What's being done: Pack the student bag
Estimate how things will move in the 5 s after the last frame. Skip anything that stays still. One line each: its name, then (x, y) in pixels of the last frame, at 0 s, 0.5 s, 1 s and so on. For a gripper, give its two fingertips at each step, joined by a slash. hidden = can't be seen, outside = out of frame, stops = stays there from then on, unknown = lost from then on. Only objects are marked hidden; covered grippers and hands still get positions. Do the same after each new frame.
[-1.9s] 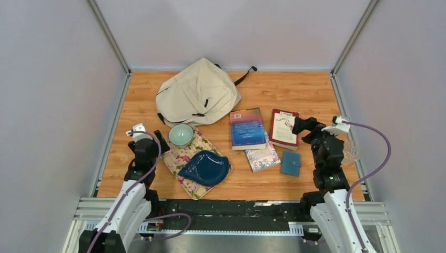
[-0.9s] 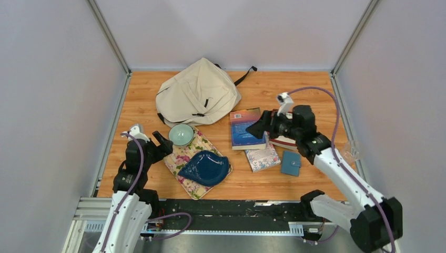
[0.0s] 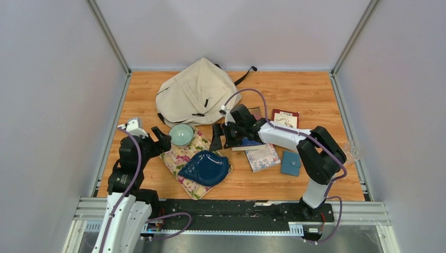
floral tray: (196, 162) (196, 162) (187, 163) (176, 162) (163, 160) (149, 159) (137, 157) (132, 158) stops
pale green bowl: (181, 135) (181, 135) (177, 133) (171, 132) (162, 131) (153, 130) (144, 129) (142, 130) stops
dark blue leaf-shaped dish: (205, 168) (205, 168) (192, 171) (179, 172) (166, 171) (152, 170) (139, 170) (133, 170) stops
blue and orange book: (247, 129) (247, 129) (247, 129) (247, 129) (247, 129) (247, 129) (247, 129) (247, 129) (250, 128) (254, 127) (257, 125)
robot's left gripper: (153, 142)/(170, 136) (155, 142)/(171, 136) (154, 140)/(170, 135) (152, 138)/(169, 133) (149, 135)/(167, 130) (146, 134)/(164, 129) (146, 133)/(164, 128) (147, 133)/(165, 129) (148, 134)/(166, 130) (149, 135)/(167, 131) (155, 137)/(171, 132)
robot's right gripper: (210, 149)/(224, 146) (205, 155)/(220, 154) (196, 159)/(211, 160) (186, 159)/(200, 164) (171, 158)/(184, 166) (160, 152)/(172, 161) (151, 153)/(163, 162) (145, 158)/(158, 166) (141, 163)/(154, 169) (170, 153)/(185, 156) (213, 122)/(228, 127)

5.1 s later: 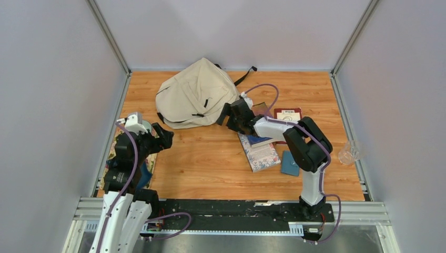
cream backpack: (198, 94) (198, 94) (198, 94) (198, 94) (198, 94) (198, 94) (209, 93) (228, 107) (235, 115) stops
blue and orange book: (258, 125) (285, 116) (283, 116) stops
floral-covered book: (259, 150) (263, 154) (265, 161) (271, 162) (278, 163) stops
small teal wallet: (291, 164) (291, 164) (291, 164) (296, 166) (304, 169) stops
robot's left gripper: (156, 137)/(172, 132) (160, 138)/(176, 133) (161, 138)/(176, 133) (160, 139)/(176, 134) (162, 141)/(178, 136) (163, 140)/(178, 136) (164, 141)/(179, 137) (178, 143)/(191, 140) (193, 144)/(206, 140) (185, 150)/(199, 146) (177, 156)/(192, 150)
robot's right gripper: (219, 121)/(235, 128) (248, 121)/(263, 127) (227, 141)/(244, 142) (247, 136)/(264, 141) (244, 132)/(259, 138) (216, 105)/(227, 113) (227, 106)/(227, 106) (255, 131)/(255, 131) (256, 132)/(256, 132) (253, 127)/(253, 127) (253, 129)/(253, 129)

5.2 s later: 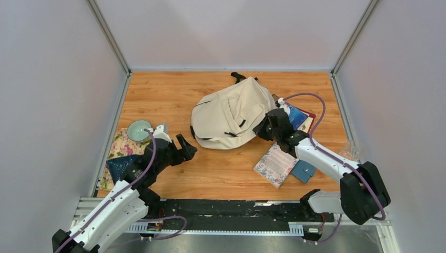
cream backpack: (233, 115) (238, 115) (254, 113) (254, 114) (254, 115) (249, 118) (246, 122) (243, 125) (240, 126) stops
robot's left gripper: (181, 153)/(196, 148) (190, 150)/(204, 149) (194, 153)/(207, 154) (193, 153)/(207, 155) (195, 151)/(208, 151) (212, 142)/(226, 142) (229, 140)/(242, 141) (230, 149)/(242, 148) (233, 151)/(239, 150) (235, 152)/(236, 152) (234, 153)/(234, 153)
robot's right gripper: (254, 129)/(254, 129) (260, 128)/(260, 128) (273, 128)/(273, 128) (274, 131)/(274, 131) (273, 131)/(273, 131) (266, 137)/(266, 137) (263, 145)/(263, 145) (263, 146)/(263, 146) (260, 148)/(260, 148) (258, 147)/(258, 147) (258, 144)/(258, 144)

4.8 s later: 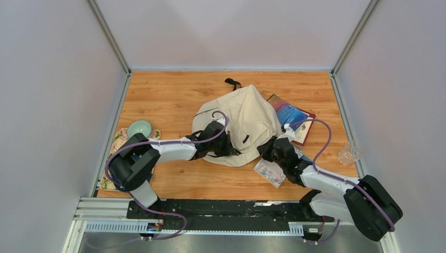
cream backpack: (237, 126) (238, 121) (236, 121) (229, 124) (228, 125) (228, 126) (229, 127) (231, 127) (232, 127) (226, 122) (217, 116)
robot's left gripper: (235, 153)/(235, 153) (226, 150)/(226, 150) (223, 150)/(228, 150) (223, 154)/(232, 153) (223, 155)/(229, 154) (225, 154)/(228, 153) (226, 155)/(228, 154) (229, 156)/(231, 155) (230, 155)/(230, 155) (223, 148)/(223, 148) (216, 143)/(216, 143)
robot's right gripper: (258, 147)/(258, 147) (261, 136)/(261, 136) (256, 136)/(256, 136) (249, 141)/(249, 141) (247, 142)/(247, 142) (246, 144)/(246, 144) (245, 146)/(245, 146) (246, 147)/(246, 147) (248, 148)/(248, 148) (250, 137)/(250, 137) (242, 123)/(242, 123)

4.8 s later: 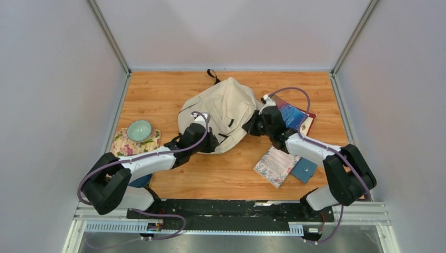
cream backpack: (219, 115) (212, 119) (213, 121) (213, 122) (213, 122) (215, 118) stops
robot's left gripper: (217, 143)/(217, 143) (212, 149)/(212, 149) (216, 151)/(216, 151) (217, 150)/(217, 150) (217, 150)/(217, 150) (207, 148)/(207, 148) (209, 148)/(209, 148) (218, 150)/(218, 150) stops
robot's right gripper: (244, 125)/(244, 125) (238, 130)/(249, 133) (227, 150)/(236, 154) (219, 147)/(226, 151) (222, 148)/(222, 148) (230, 143)/(230, 143) (237, 132)/(237, 132) (238, 125)/(243, 126) (241, 137)/(251, 142) (223, 144)/(232, 151) (224, 145)/(225, 145)

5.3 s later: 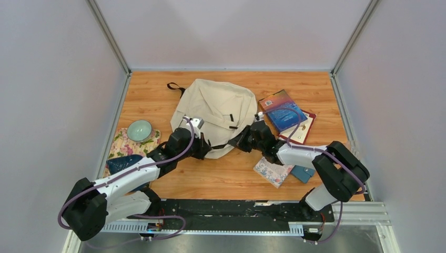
cream backpack: (214, 117) (213, 116) (209, 117) (209, 120) (209, 120) (211, 119) (215, 119) (219, 122) (220, 126) stops
robot's left gripper: (211, 148)/(211, 148) (200, 147)/(200, 147) (213, 149)/(213, 149) (217, 151)/(217, 151) (218, 150)/(218, 150) (214, 148)/(214, 148) (195, 146)/(195, 146) (193, 147)/(193, 147) (190, 148)/(190, 148) (187, 149)/(188, 149) (177, 146)/(191, 145)
robot's right gripper: (230, 141)/(230, 141) (237, 128)/(237, 128) (236, 126)/(246, 130) (235, 144)/(245, 149) (224, 144)/(233, 151) (228, 141)/(228, 141) (239, 138)/(239, 138) (239, 144)/(239, 144) (238, 150)/(238, 150) (235, 153)/(235, 153) (231, 154)/(239, 156)

